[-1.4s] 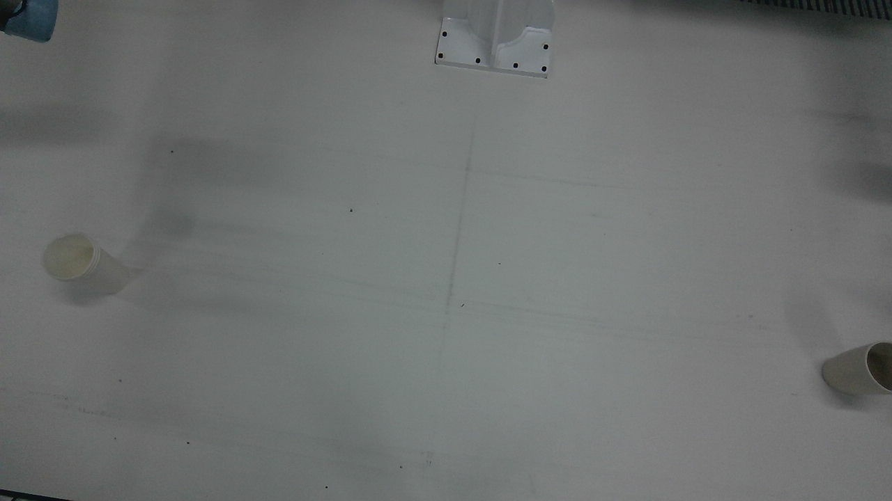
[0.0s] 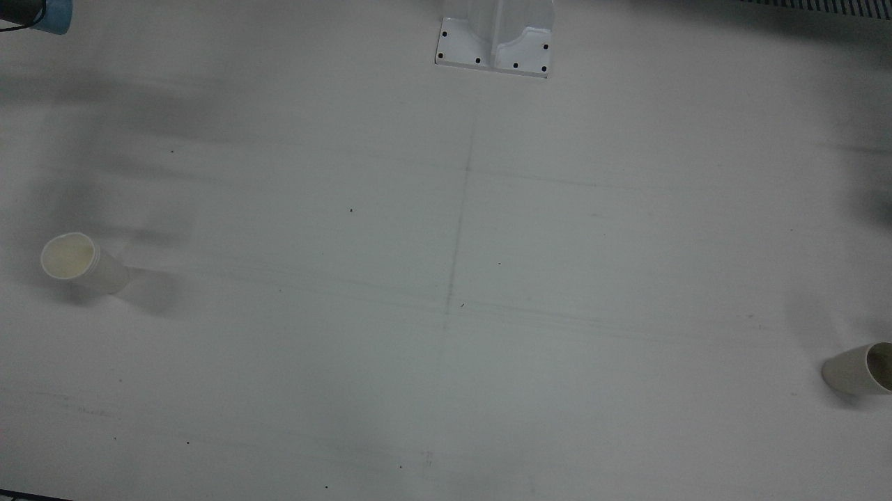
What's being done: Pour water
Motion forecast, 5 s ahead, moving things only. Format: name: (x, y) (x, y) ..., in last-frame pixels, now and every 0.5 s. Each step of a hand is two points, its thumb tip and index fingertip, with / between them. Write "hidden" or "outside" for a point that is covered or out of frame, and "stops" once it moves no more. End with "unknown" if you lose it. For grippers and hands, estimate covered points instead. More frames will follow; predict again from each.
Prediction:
right robot hand: outside outside outside (871, 309)/(891, 406) (859, 309)/(876, 400) (848, 309)/(861, 394) (838, 313)/(849, 390) (833, 327)/(847, 391) (829, 341)/(844, 392) stops

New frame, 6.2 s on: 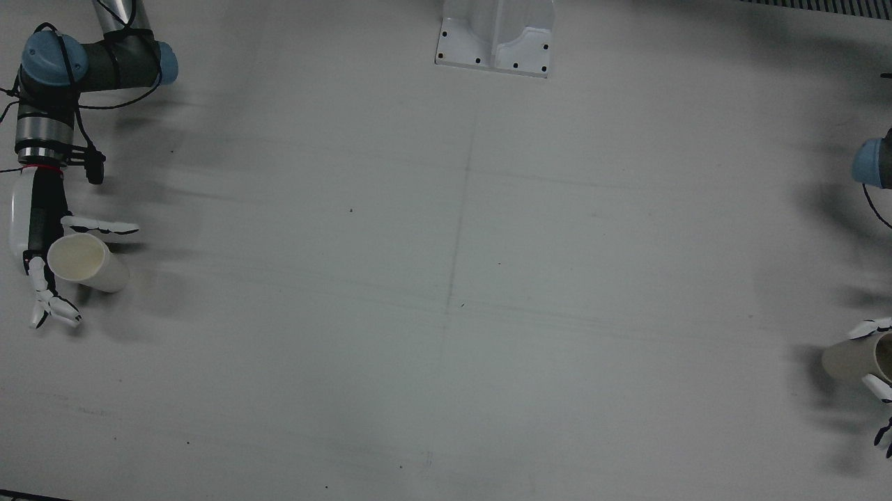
white paper cup: (88, 263) (57, 235) (26, 207) (3, 186) hidden hidden hidden (161, 138) (188, 150) (215, 152) (241, 151)
beige paper cup: (868, 360) (850, 358) (832, 355) (771, 338) (583, 275) (500, 246) (432, 221) (371, 198) (358, 187) (350, 188) (343, 193)
left robot hand: (138, 228)/(81, 319) (104, 215)/(51, 283) (69, 201)/(22, 247) (43, 191)/(0, 220) outside outside outside (176, 113)/(169, 151) (199, 123)/(197, 168) (223, 124)/(224, 171) (246, 123)/(252, 169)
right robot hand: (849, 334)/(864, 377) (827, 331)/(841, 374) (805, 329)/(819, 370) (744, 312)/(752, 350) (561, 250)/(554, 280) (483, 221)/(469, 249) (419, 197)/(401, 223) (362, 174)/(340, 199) (351, 163)/(328, 188) (343, 164)/(319, 190) (336, 170)/(311, 196)

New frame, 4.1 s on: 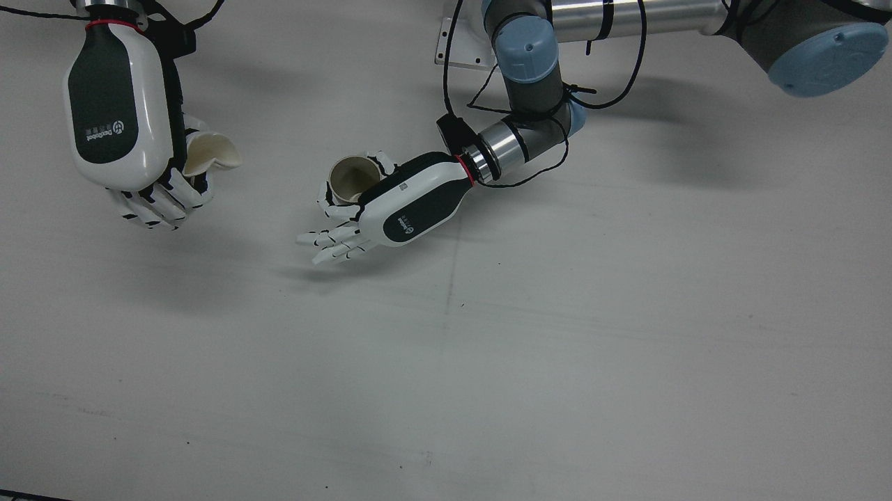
white paper cup: (195, 153) (221, 152) (248, 151) (268, 150) hidden hidden hidden hidden hidden hidden hidden
beige paper cup: (355, 184) (348, 189) (341, 195) (356, 205) (436, 229) (516, 254) (607, 290) (688, 320) (748, 335) (809, 351) (825, 354)
left robot hand: (205, 125)/(203, 173) (229, 124)/(231, 171) (252, 123)/(259, 169) (270, 122)/(280, 167) outside outside outside outside outside outside outside
right robot hand: (348, 160)/(325, 185) (341, 166)/(317, 191) (334, 171)/(310, 197) (347, 181)/(324, 208) (422, 203)/(405, 234) (497, 224)/(487, 259) (585, 262)/(580, 298) (663, 293)/(664, 330) (722, 311)/(728, 347) (781, 328)/(792, 363) (804, 320)/(831, 384)

